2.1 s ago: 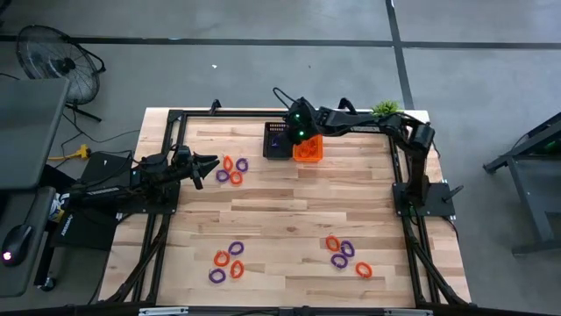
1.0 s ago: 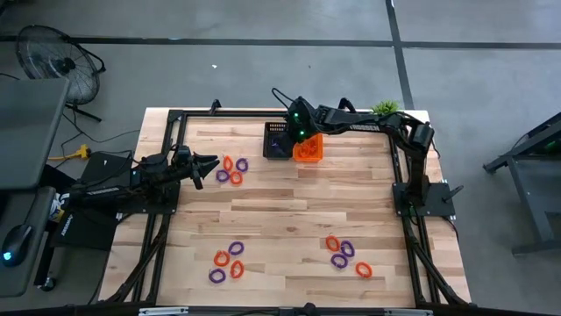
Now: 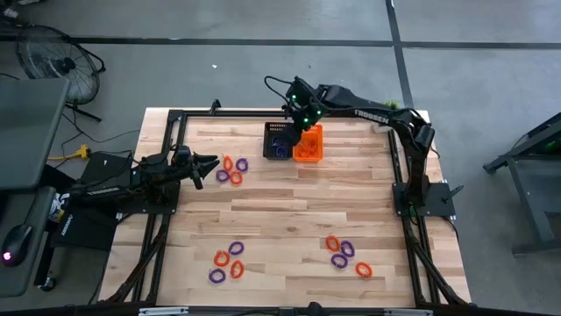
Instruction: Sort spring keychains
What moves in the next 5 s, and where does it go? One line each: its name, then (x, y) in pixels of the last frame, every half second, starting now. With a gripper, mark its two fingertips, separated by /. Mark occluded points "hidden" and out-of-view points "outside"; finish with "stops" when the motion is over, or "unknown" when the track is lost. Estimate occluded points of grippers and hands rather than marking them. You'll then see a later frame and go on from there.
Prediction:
robot's right gripper: (285, 135)/(289, 131) (306, 146)/(309, 141) (328, 168)/(332, 163) (345, 200)/(349, 195) (350, 227)/(351, 221) (347, 238)/(349, 231) (340, 242)/(343, 236) (337, 241)/(339, 235) (335, 242)/(337, 236) (334, 240)/(338, 235) (337, 237)/(338, 235)

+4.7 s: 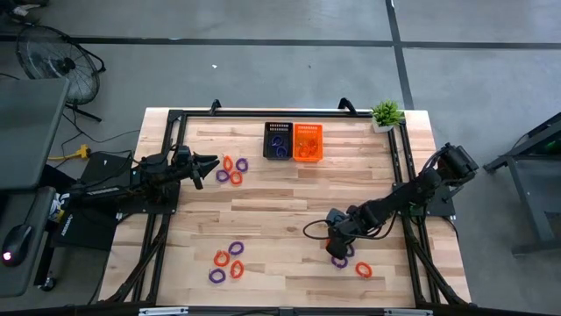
orange spring keychain: (332, 243) (332, 243) (331, 230) (316, 193) (303, 148) (302, 148) (304, 148) stops
robot's right gripper: (336, 239)/(338, 234) (337, 236)/(337, 235) (332, 226)/(333, 226) (317, 192)/(318, 192) (314, 147)/(315, 147) (312, 139)/(312, 139) (311, 142)/(313, 140) (311, 145)/(315, 142) (331, 162)/(333, 157) (353, 196)/(355, 191) (366, 225)/(367, 219)

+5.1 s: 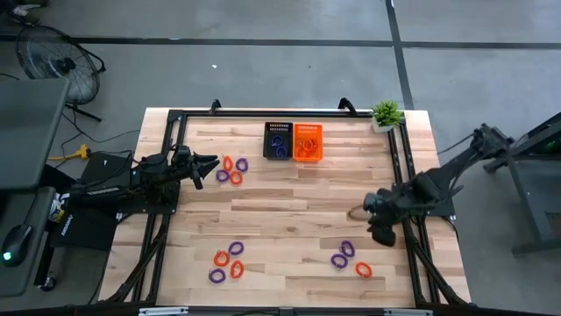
orange spring keychain: (364, 269) (364, 269) (364, 269) (364, 269) (364, 269) (364, 269) (364, 267) (362, 258) (343, 236) (320, 181) (314, 140)
robot's right gripper: (368, 232)/(369, 225) (369, 257)/(368, 250) (371, 268)/(372, 261) (367, 269)/(368, 262) (363, 271)/(364, 263) (362, 264)/(363, 257) (364, 261)/(364, 260) (367, 258)/(367, 257) (348, 237)/(348, 237) (319, 182)/(319, 181) (317, 131)/(317, 131)

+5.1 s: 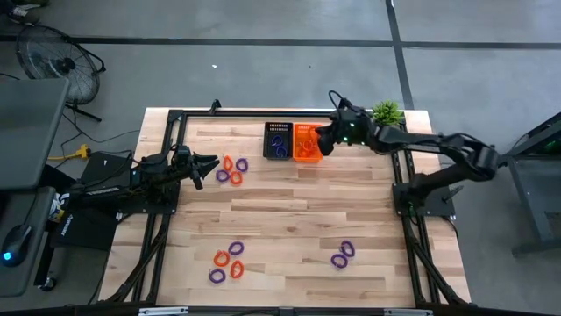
orange spring keychain: (314, 133) (307, 145) stops
purple spring keychain: (347, 248) (347, 248) (347, 248) (347, 248) (347, 248) (347, 248) hidden hidden hidden hidden (326, 215)
robot's right gripper: (315, 131)/(315, 130) (309, 139)/(310, 138) (307, 139)/(311, 135) (318, 153)/(320, 149) (345, 205)/(347, 201) (357, 241)/(362, 237) (351, 249)/(357, 244) (351, 247)/(357, 243) (354, 242)/(359, 238) (355, 241)/(356, 240) (341, 227)/(341, 227)

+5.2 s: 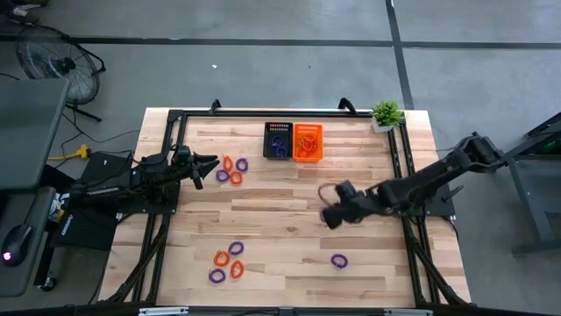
purple spring keychain: (326, 215) (309, 180) (292, 144) (282, 133) (277, 139) stops
robot's right gripper: (328, 212)/(328, 212) (302, 156)/(302, 156) (297, 126)/(297, 126) (280, 121)/(280, 121) (277, 129)/(278, 128) (278, 131)/(279, 129) (284, 138)/(287, 134) (303, 161)/(305, 155) (335, 216)/(336, 208) (352, 255)/(353, 247) (345, 258)/(349, 252)

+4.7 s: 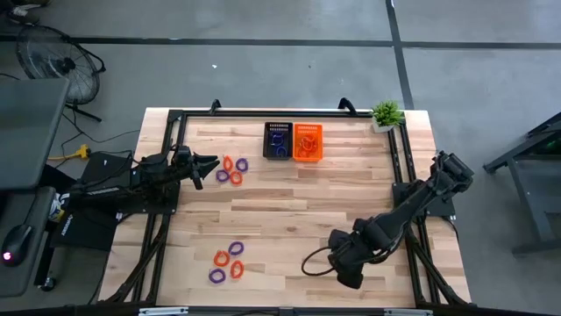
purple spring keychain: hidden hidden hidden hidden hidden (331, 258) (302, 243) (284, 203) (282, 154) (279, 105) (275, 136)
robot's right gripper: (350, 263)/(352, 256) (342, 257)/(346, 251) (342, 260)/(343, 254) (342, 261)/(343, 254) (342, 257)/(342, 254) (334, 256)/(335, 255) (304, 241)/(304, 241) (285, 199)/(285, 199) (275, 143)/(276, 143) (283, 104)/(283, 104) (278, 125)/(278, 125)

